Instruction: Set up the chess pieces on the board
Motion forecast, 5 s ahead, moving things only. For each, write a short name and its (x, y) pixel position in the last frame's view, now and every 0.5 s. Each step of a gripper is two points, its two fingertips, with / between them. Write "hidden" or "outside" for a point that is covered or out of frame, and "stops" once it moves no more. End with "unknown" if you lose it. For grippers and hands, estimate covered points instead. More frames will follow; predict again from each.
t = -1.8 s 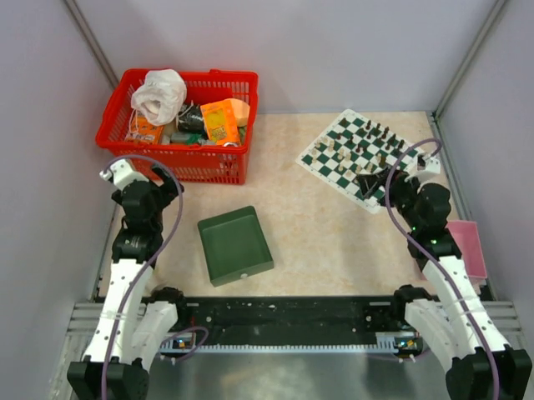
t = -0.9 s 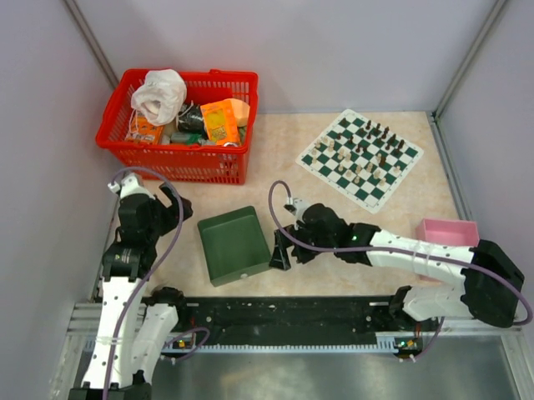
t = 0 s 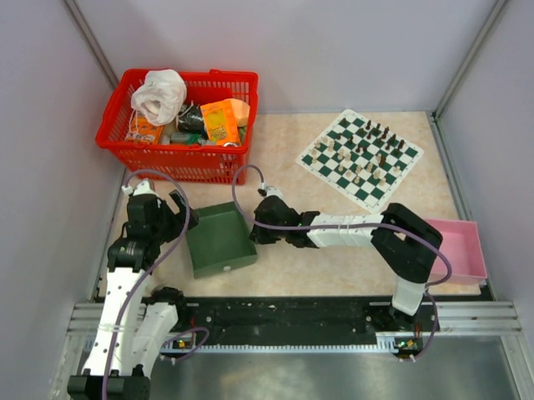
green drawer tray: (221, 239) (212, 226) (207, 222) stops
green and white chessboard: (360, 160) (360, 160) (360, 160) (360, 160) (360, 160) (360, 160) (360, 160) (360, 160) (360, 160) (360, 166) (358, 175)
dark chess rook: (351, 138) (351, 138) (351, 138) (351, 138) (351, 138) (351, 138) (351, 138) (351, 138) (351, 138) (352, 144) (352, 153)
dark chess knight: (382, 161) (382, 161) (382, 161) (382, 161) (382, 161) (382, 161) (382, 161) (382, 161) (382, 161) (382, 168) (379, 178)
robot's left gripper: (173, 229)/(197, 214) (172, 229)/(197, 214) (173, 228)/(198, 213) (167, 214)/(191, 197) (172, 211)/(196, 194) (175, 215)/(199, 200) (176, 217)/(200, 202) stops
robot's right gripper: (250, 237)/(250, 237) (237, 223)/(237, 223) (231, 219)/(241, 219) (306, 177)/(320, 184) (356, 205)/(367, 214) (370, 211)/(379, 220) (373, 211)/(382, 218) (374, 203)/(380, 208) (377, 207)/(377, 207) (373, 213)/(373, 213) (361, 224)/(361, 224)

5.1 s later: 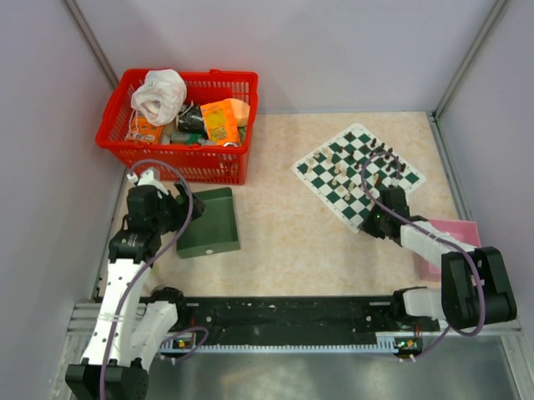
green and white chessboard: (358, 177) (357, 183) (357, 185) (358, 188) (358, 188) (358, 188) (358, 188) (358, 188) (352, 191) (343, 195) (336, 202)
dark chess rook: (352, 155) (350, 160) (350, 162) (350, 164) (350, 165) (350, 165) (350, 165) (350, 165) (344, 168) (333, 172) (325, 179)
dark chess knight: (378, 181) (377, 188) (377, 190) (377, 192) (377, 193) (377, 193) (377, 193) (377, 193) (372, 195) (364, 199) (358, 204)
robot's left gripper: (181, 217)/(205, 204) (214, 209)/(240, 205) (260, 180)/(283, 180) (278, 183)/(295, 183) (285, 179)/(298, 179) (283, 179)/(293, 179) (288, 180)/(295, 180) (292, 180)/(292, 180) (287, 186)/(287, 186) (277, 196)/(277, 196) (270, 206)/(270, 206)
robot's right gripper: (360, 227)/(360, 227) (358, 234)/(358, 234) (359, 237)/(359, 237) (359, 239)/(359, 239) (359, 239)/(359, 239) (358, 239)/(358, 239) (358, 239)/(358, 239) (358, 239)/(358, 239) (356, 242)/(356, 242) (356, 248)/(356, 248) (353, 255)/(353, 255)

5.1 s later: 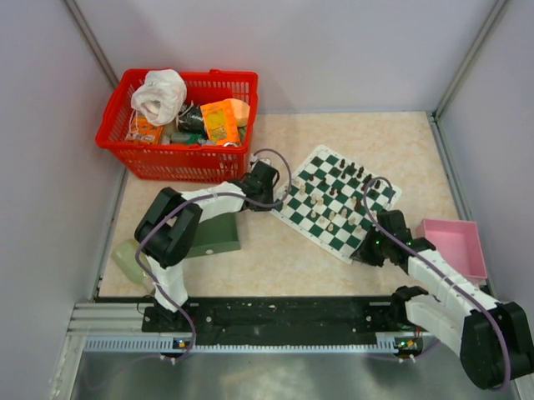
green and white chessboard: (335, 203) (330, 209) (327, 212) stops
dark chess rook: (324, 180) (318, 185) (315, 187) stops
dark chess knight: (357, 205) (353, 209) (351, 211) stops
robot's left gripper: (269, 207)/(269, 207) (264, 216)/(264, 216) (262, 220)/(262, 220) (252, 223)/(259, 223) (247, 214)/(262, 213) (239, 205)/(267, 205) (227, 197)/(257, 198) (223, 195)/(252, 195) (220, 196)/(250, 196) (212, 189)/(243, 188) (210, 185)/(241, 183)
robot's right gripper: (352, 256)/(352, 256) (351, 263)/(351, 263) (351, 265)/(352, 266) (353, 254)/(361, 259) (361, 201)/(385, 212) (364, 176)/(394, 187) (362, 191)/(378, 196) (363, 193)/(372, 196) (361, 194)/(370, 196) (352, 189)/(365, 193) (318, 176)/(329, 177)

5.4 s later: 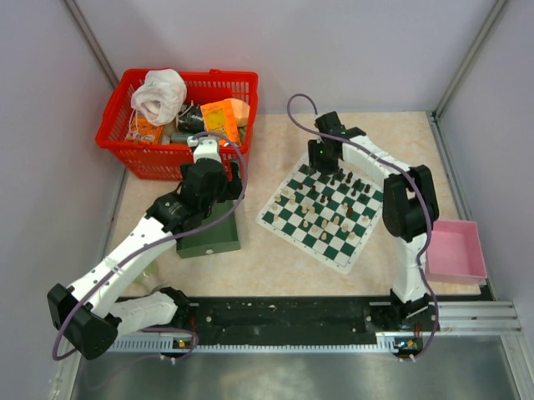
dark chess rook: (314, 188) (314, 188) (314, 188) (314, 188) (314, 188) (314, 188) (313, 186) (311, 179) (309, 171) (309, 160) (312, 160)
robot's right gripper: (309, 175)/(320, 175) (309, 184)/(318, 183) (309, 184)/(317, 183) (310, 185)/(316, 184) (310, 185)/(316, 184) (310, 185)/(315, 185) (310, 186)/(316, 186) (312, 187)/(315, 187) (310, 170)/(312, 170) (310, 155)/(312, 155) (312, 158)/(314, 158)

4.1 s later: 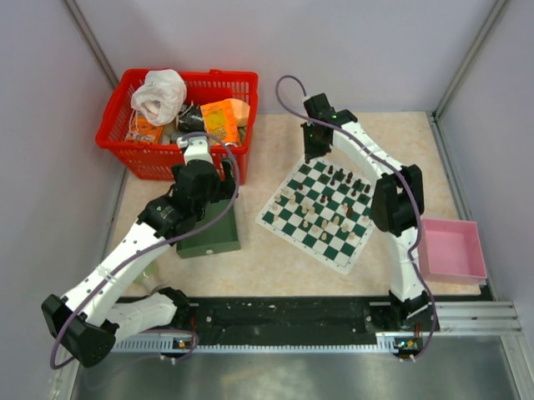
robot's right gripper: (308, 158)/(310, 157) (312, 159)/(314, 159) (311, 158)/(313, 158) (306, 156)/(315, 156) (311, 155)/(321, 154) (328, 189)/(340, 189) (347, 201)/(358, 201) (345, 205)/(354, 205) (345, 205)/(353, 206) stops

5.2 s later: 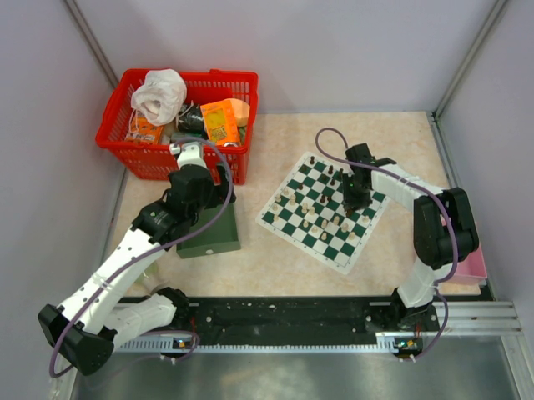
dark chess knight: (349, 212) (349, 212) (349, 206) (339, 176) (326, 157) (321, 159) (320, 163) (320, 164) hidden hidden hidden
robot's right gripper: (347, 209)/(353, 209) (348, 209)/(353, 209) (350, 210)/(352, 210) (345, 177)/(346, 177) (322, 153)/(323, 153) (320, 159)/(322, 159) (320, 163)/(321, 163) (317, 162)/(323, 162) (321, 156)/(331, 155) (316, 194)/(326, 193) (317, 197)/(326, 196)

